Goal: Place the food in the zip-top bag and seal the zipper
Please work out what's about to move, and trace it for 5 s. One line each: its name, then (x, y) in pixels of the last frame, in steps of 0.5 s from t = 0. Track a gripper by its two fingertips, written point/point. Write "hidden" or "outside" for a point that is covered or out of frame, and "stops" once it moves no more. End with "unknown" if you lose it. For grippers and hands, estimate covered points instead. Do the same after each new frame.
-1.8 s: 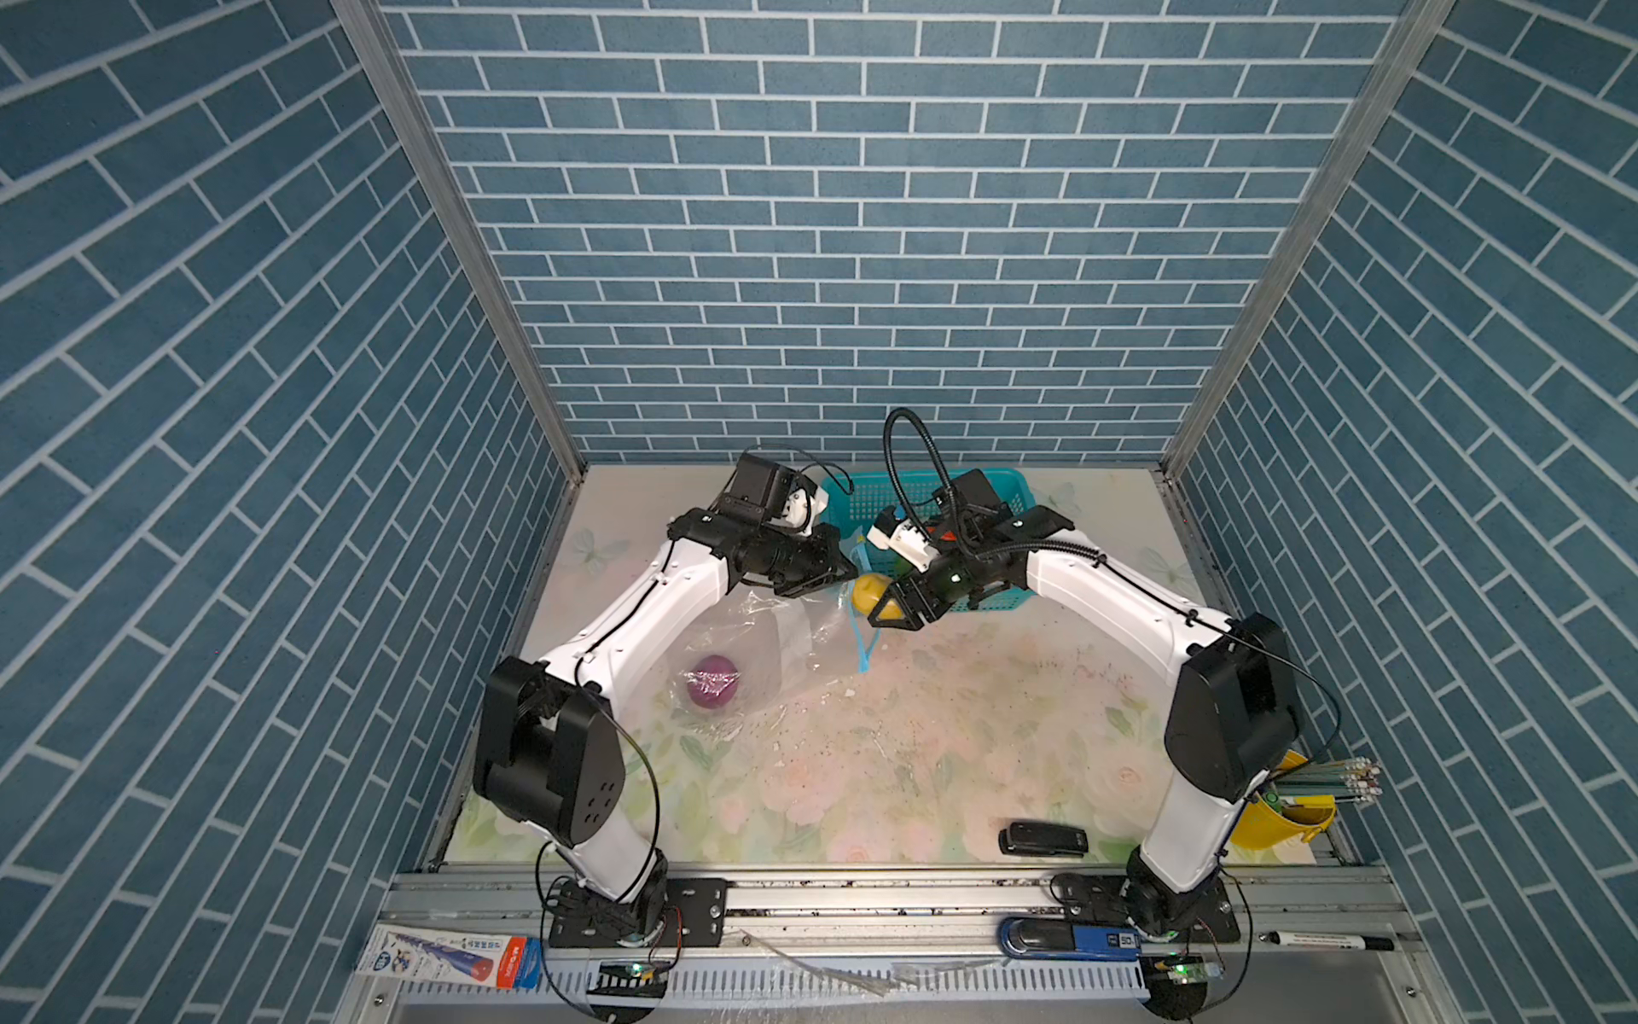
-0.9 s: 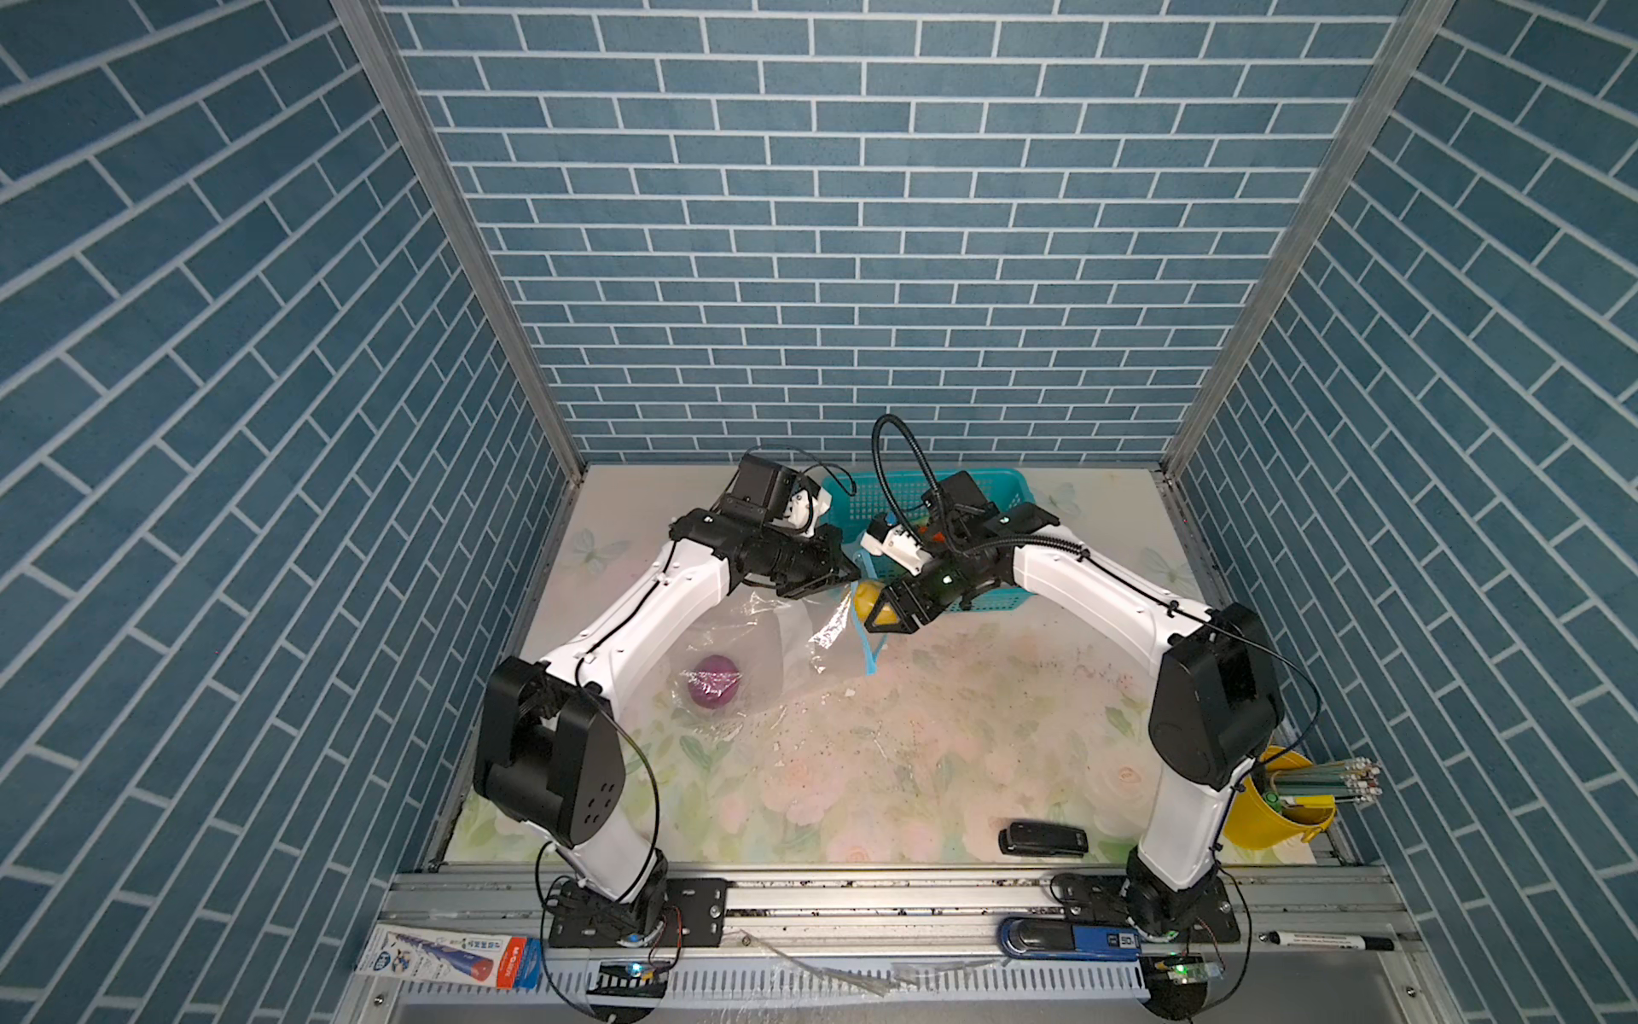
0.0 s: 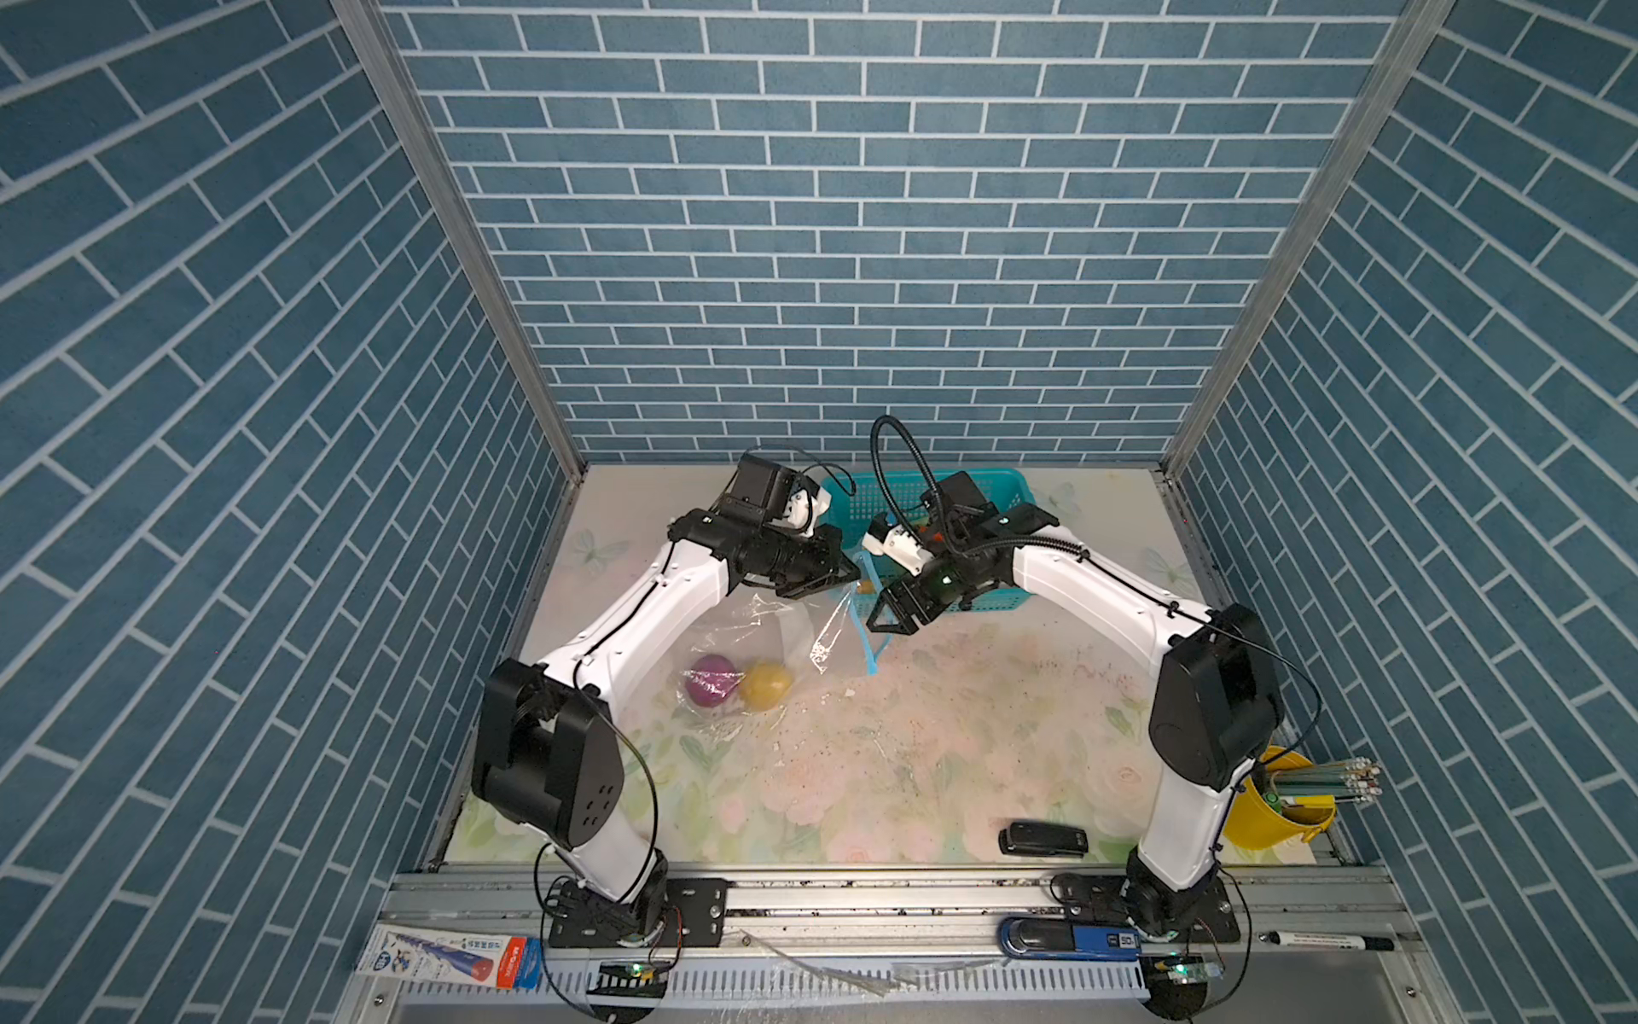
robot's right gripper: (870, 627)/(896, 606) (924, 569)/(951, 552) (945, 564)/(971, 551) (948, 577)/(968, 562) (948, 595)/(965, 581) (950, 606)/(973, 585) (958, 586)/(978, 566) (957, 567)/(976, 550) (978, 564)/(1007, 540) (980, 577)/(1009, 554) (982, 581)/(1005, 564)

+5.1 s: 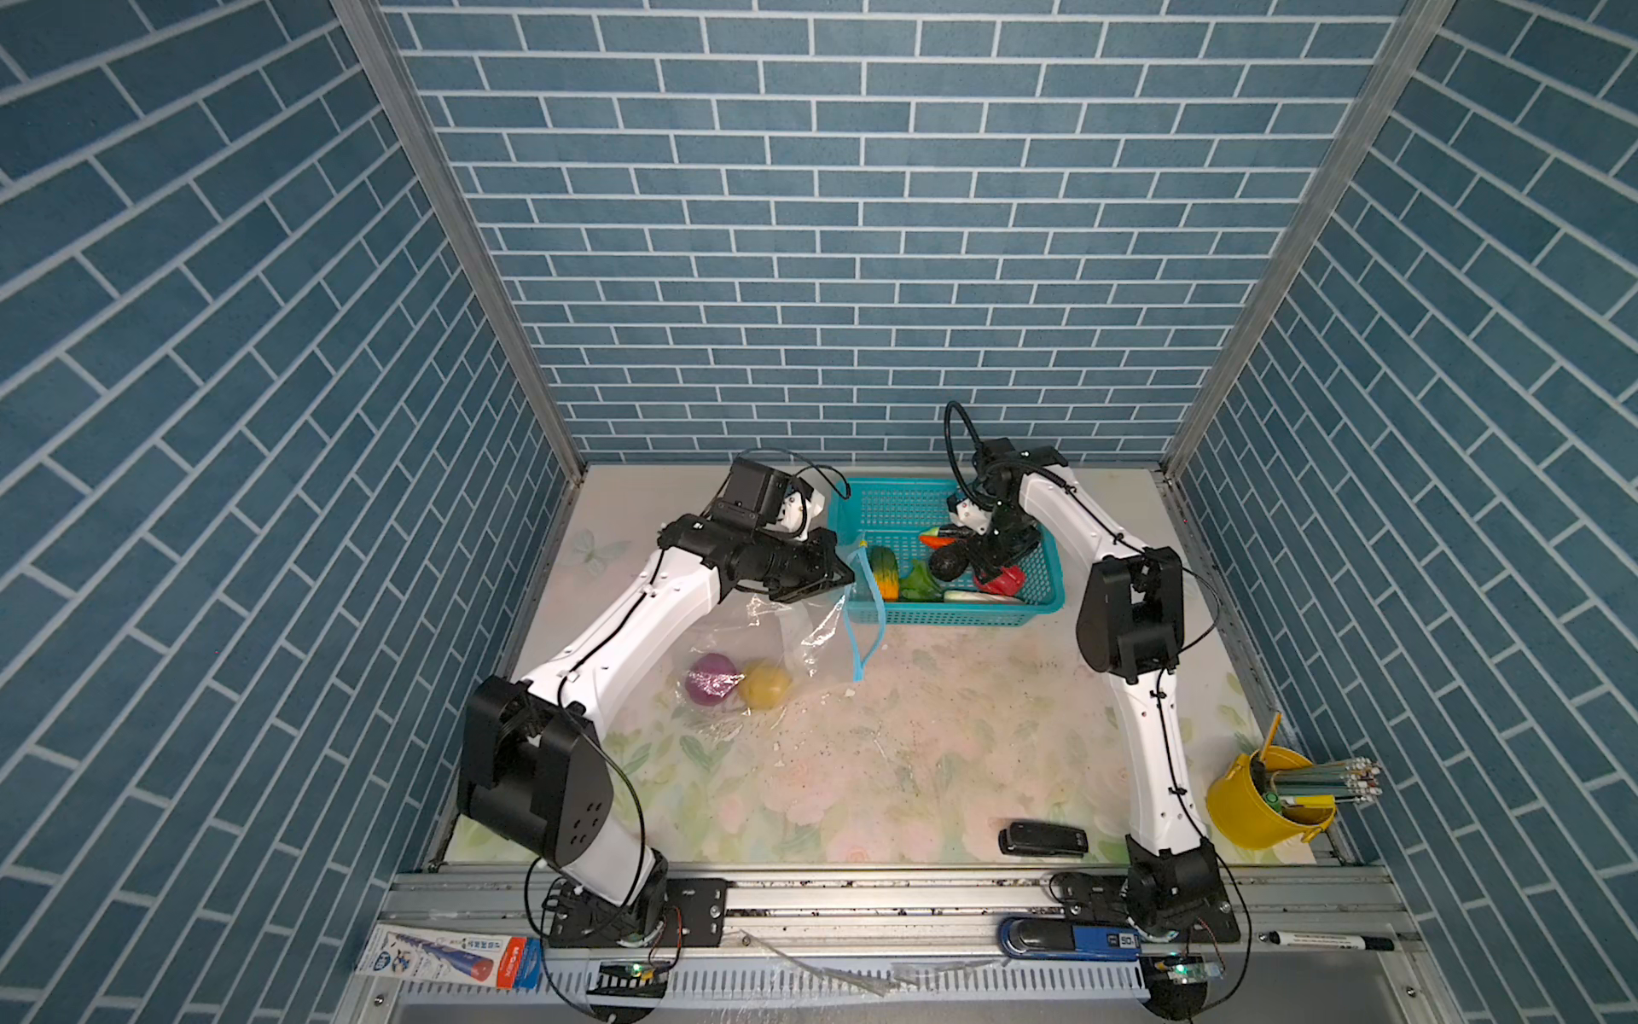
red bell pepper: (1001, 579) (998, 571) (983, 538) (950, 543) (904, 560) (883, 567) (874, 576) (868, 591) (855, 609) (838, 629) (821, 649)
robot's right gripper: (983, 580)/(1004, 564) (981, 570)/(1004, 556) (967, 523)/(996, 519) (935, 529)/(959, 536) (899, 542)/(920, 550) (873, 554)/(893, 561) (865, 566)/(886, 572) (857, 580)/(878, 586) (853, 587)/(874, 592) stops

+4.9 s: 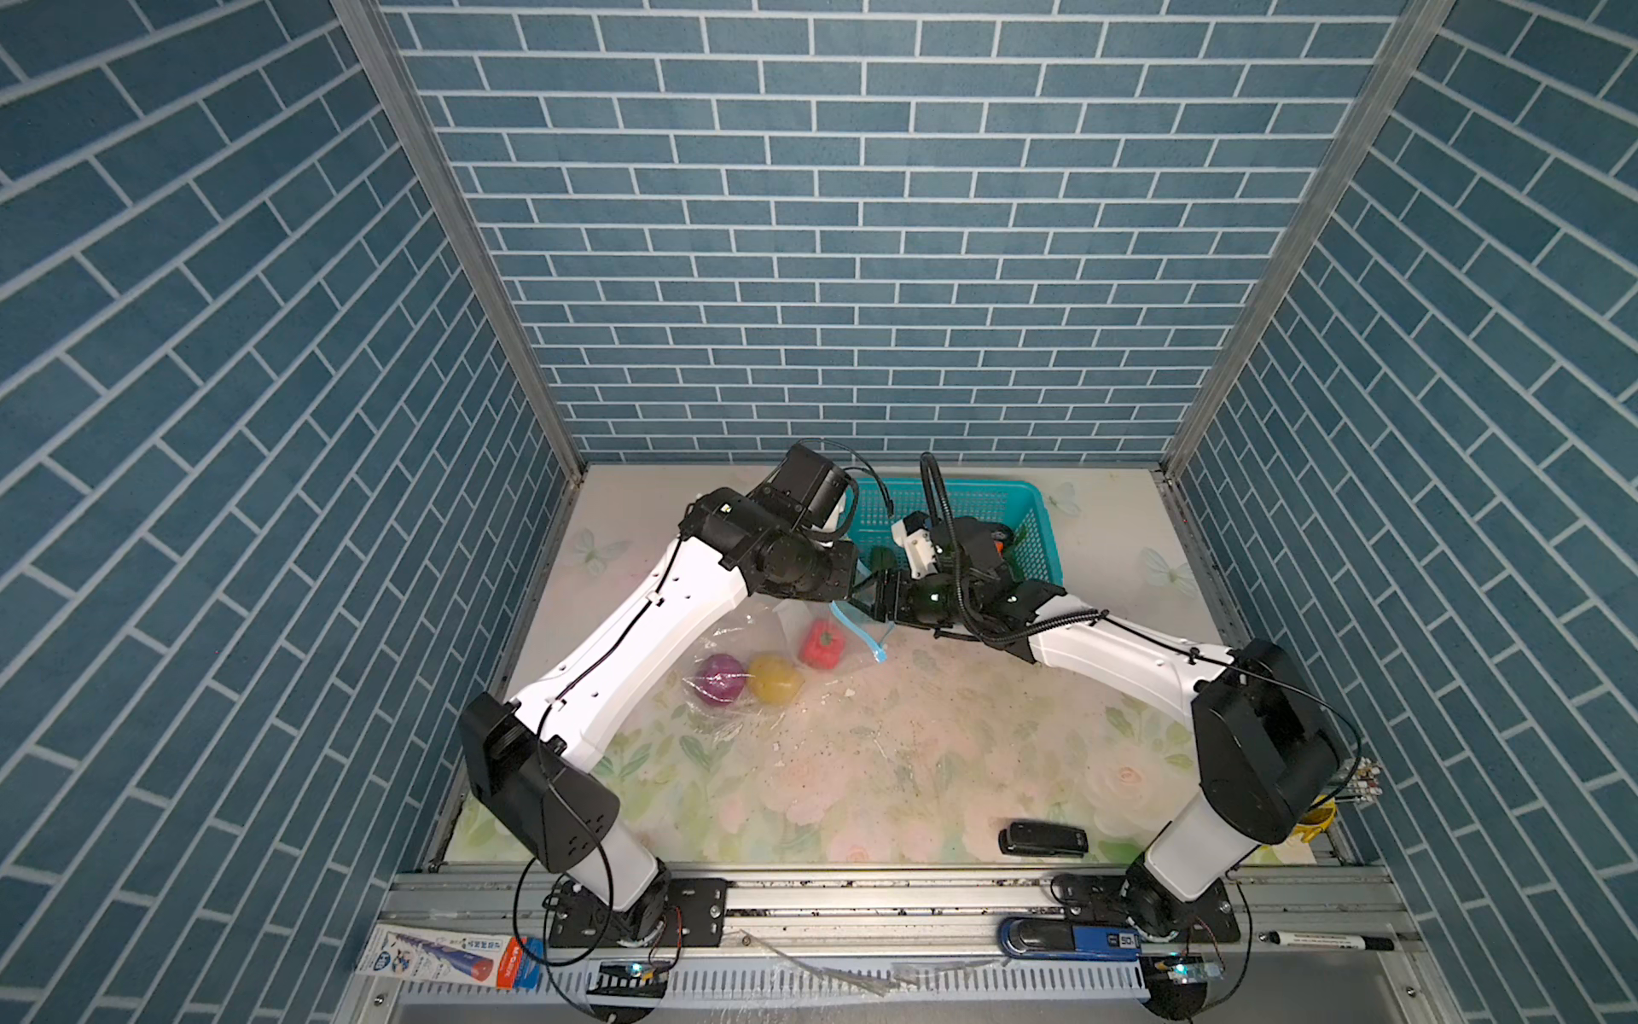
green and orange papaya: (883, 573) (883, 573) (883, 573) (883, 573) (883, 573) (883, 574) (885, 575) (886, 576) (886, 563) (901, 538) (911, 532)
robot's right gripper: (847, 596)/(874, 603) (849, 590)/(877, 595) (874, 550)/(905, 553) (876, 560)/(910, 561) (875, 565)/(909, 565) (870, 573)/(904, 572) (866, 585)/(899, 585) (866, 591)/(891, 591) (868, 569)/(891, 570) (884, 538)/(907, 542) (894, 544)/(915, 546)

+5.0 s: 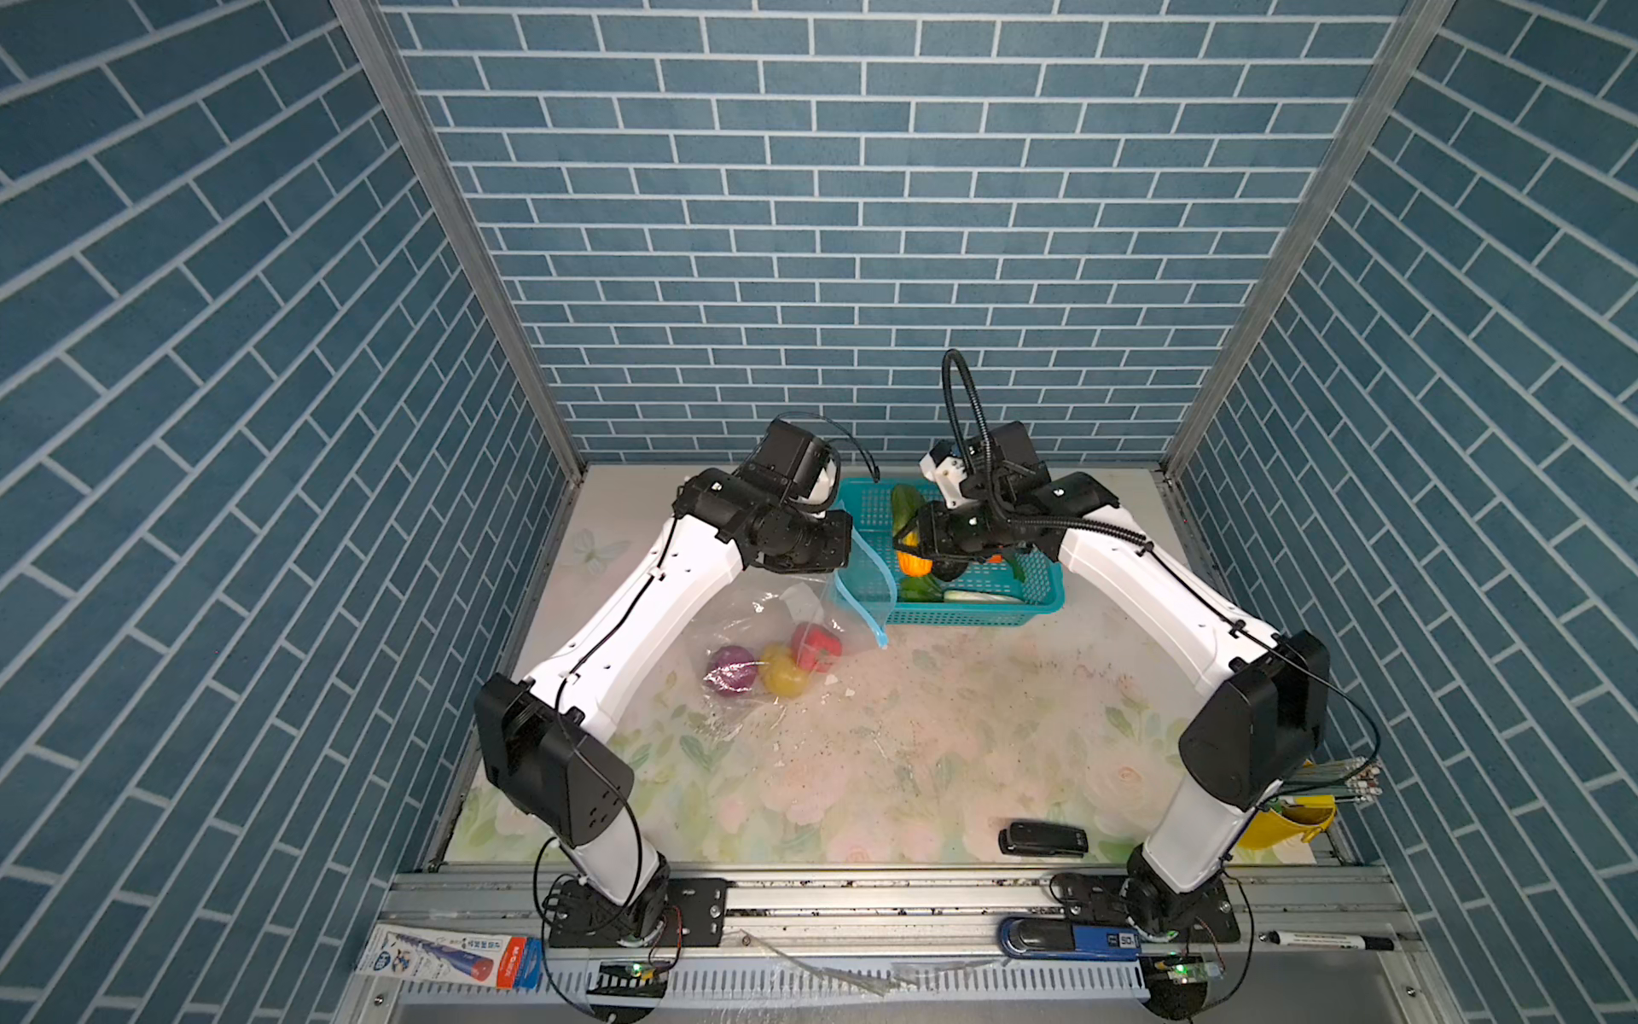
green and orange papaya: (911, 532) (880, 556) (873, 568) (871, 578) (867, 587) (840, 602) (818, 614) (816, 614) (816, 614) (809, 609) (775, 612)
robot's right gripper: (895, 544)/(915, 546) (866, 572)/(884, 569) (862, 583)/(880, 581) (858, 593)/(876, 590) (855, 600)/(877, 595) (855, 609)/(882, 603) (857, 609)/(883, 603) (892, 583)/(924, 582) (889, 597)/(905, 599) (880, 592)/(881, 592) (862, 565)/(862, 565)

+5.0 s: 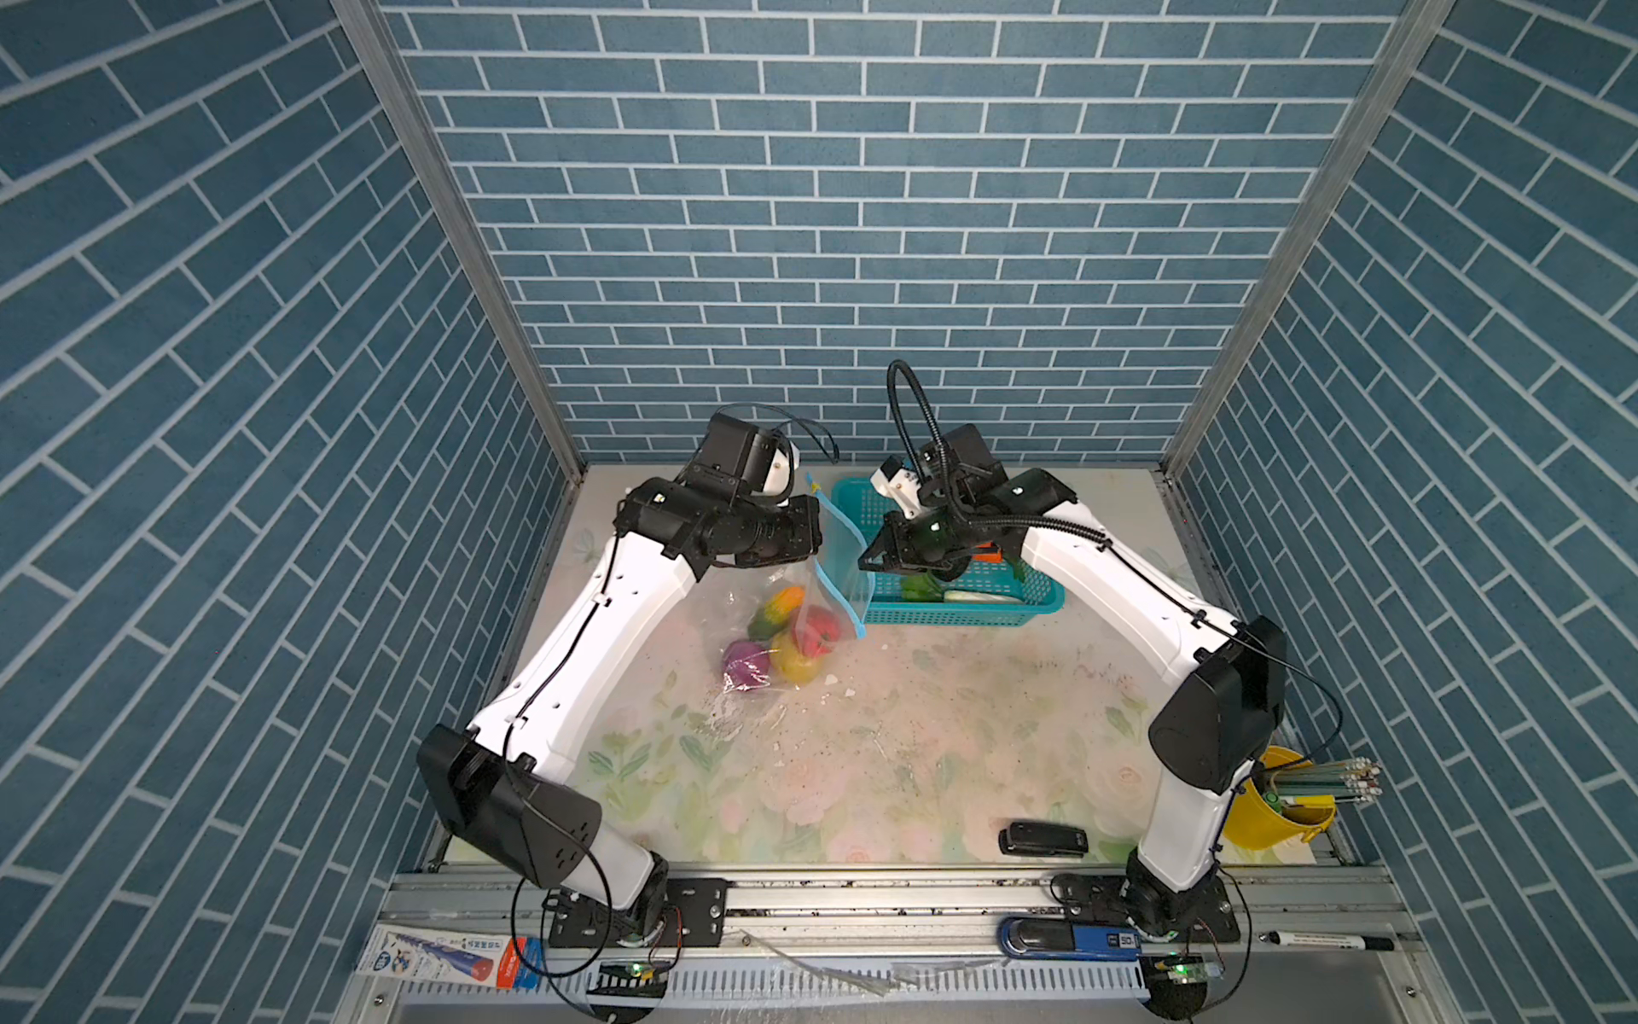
clear zip-top bag with blue zipper: (793, 602) (803, 585) (814, 568) (800, 554) (793, 548) (791, 549) (793, 556) stops
purple onion: (745, 666) (770, 656) (799, 645) (785, 629) stops
yellow potato: (793, 658) (812, 644) (829, 632) stops
red bell pepper: (819, 630) (820, 617) (804, 609) (780, 603) (778, 596) (776, 595) (770, 598) stops
green and orange papaya: (775, 612) (777, 610) (799, 602) stops
robot's left gripper: (819, 539)/(820, 539) (800, 528)/(801, 528) (787, 516)/(787, 515) (766, 506)/(766, 505) (751, 505)/(752, 505) (752, 505)/(752, 504) (763, 508)/(763, 508) (765, 508)/(765, 507) (777, 507)/(777, 506) stops
robot's right gripper: (862, 565)/(862, 565) (850, 540)/(851, 540) (834, 519)/(835, 519) (827, 508)/(827, 508) (814, 499)/(815, 499) (809, 500)/(810, 500) (808, 512)/(809, 511) (802, 506)/(829, 503) (873, 489)/(904, 487) (937, 508)/(973, 513) (940, 525)/(981, 537)

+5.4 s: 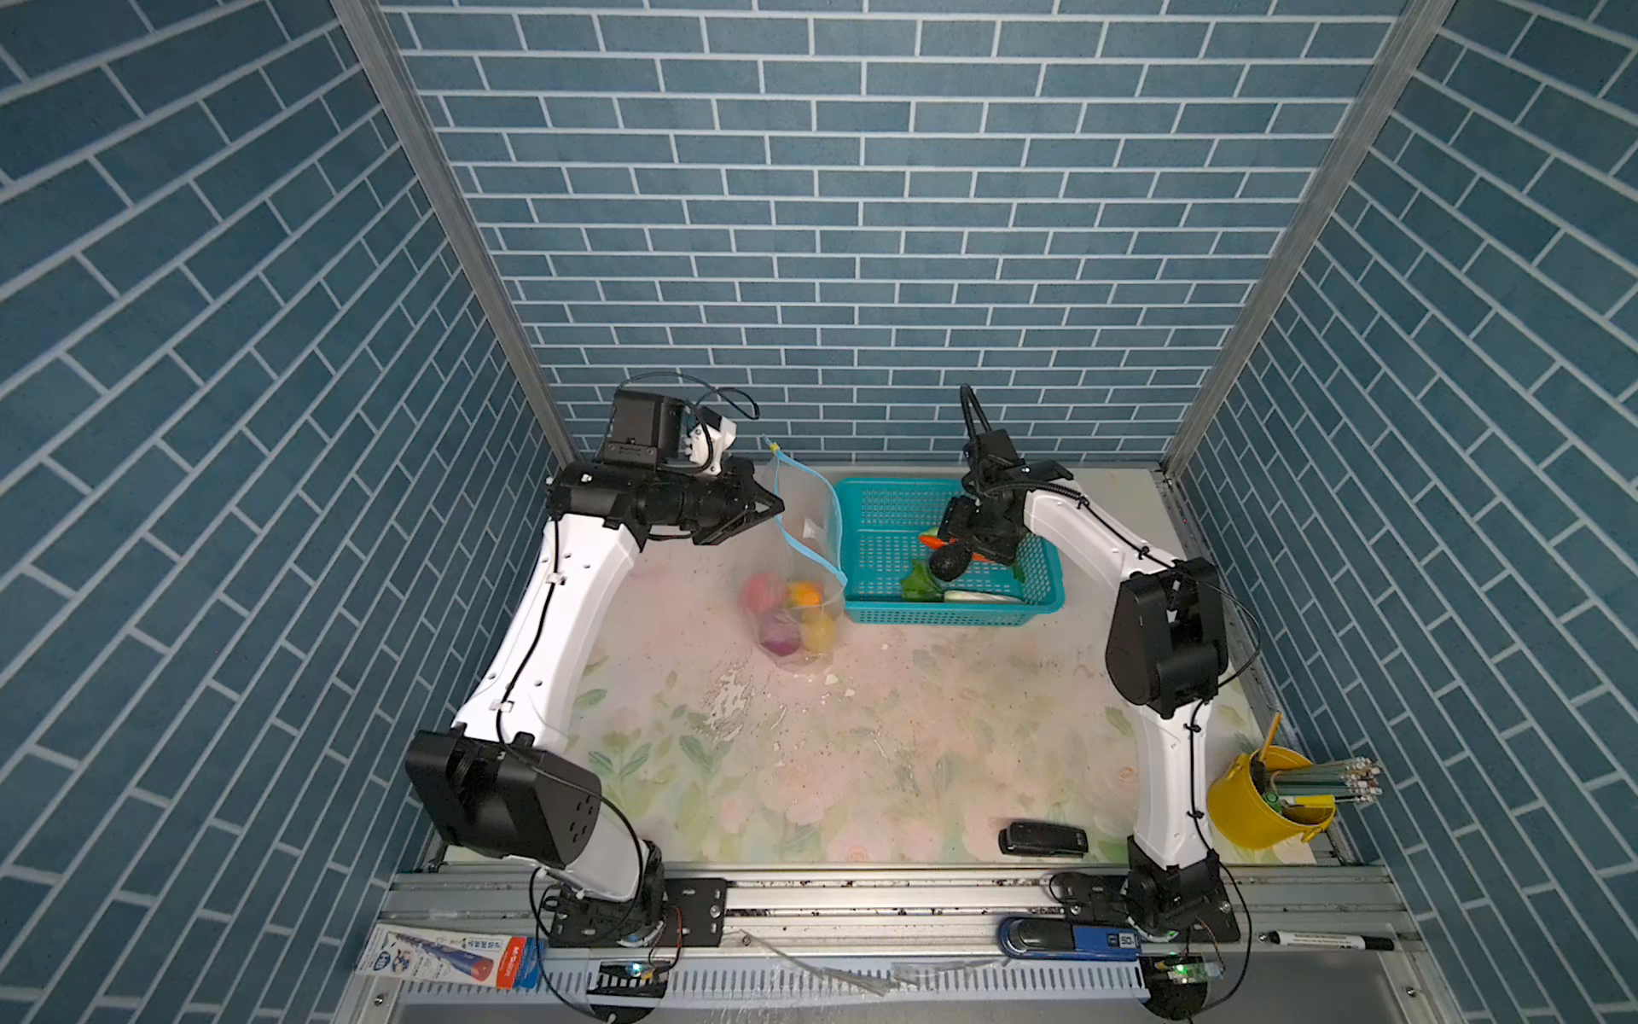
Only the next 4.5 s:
dark avocado: (947, 561) (960, 566) (957, 566) (956, 553) (953, 534) (920, 499) (859, 491) (831, 511) (834, 538) (827, 547)
robot's right gripper: (944, 537)/(984, 554) (940, 555)/(977, 578) (946, 553)/(974, 572) (942, 551)/(968, 568) (948, 517)/(974, 532) (903, 496)/(934, 501) (841, 486)/(872, 480) (807, 527)/(838, 515) (814, 548)/(845, 533) (808, 559)/(850, 535)

